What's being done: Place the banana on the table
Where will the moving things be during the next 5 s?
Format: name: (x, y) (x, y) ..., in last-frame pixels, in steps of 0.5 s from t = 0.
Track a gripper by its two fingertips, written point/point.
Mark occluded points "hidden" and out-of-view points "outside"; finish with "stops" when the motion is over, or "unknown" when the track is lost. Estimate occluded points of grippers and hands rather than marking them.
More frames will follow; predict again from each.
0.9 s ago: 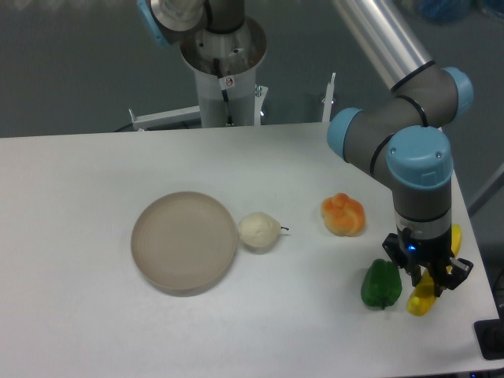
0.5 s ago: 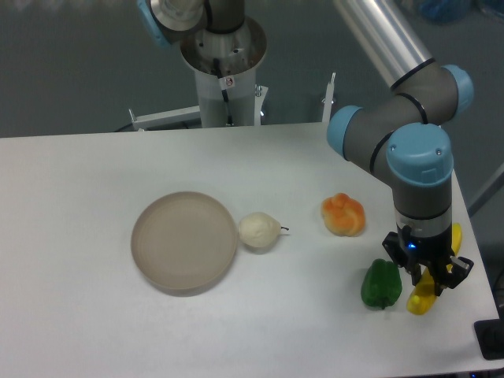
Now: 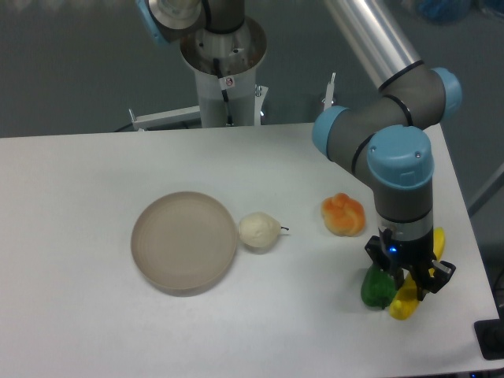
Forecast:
yellow banana: (421, 274) (370, 281) (341, 284) (311, 286) (303, 285) stops
gripper: (419, 295)/(402, 288) (376, 301)/(359, 296) (322, 306)/(305, 302) (308, 303)/(292, 299) (303, 302)/(288, 298) (302, 302)/(287, 297) (301, 302)/(287, 296) (302, 303)/(286, 296) (323, 306)/(281, 289) (358, 304)/(311, 291) (400, 295)/(352, 278)

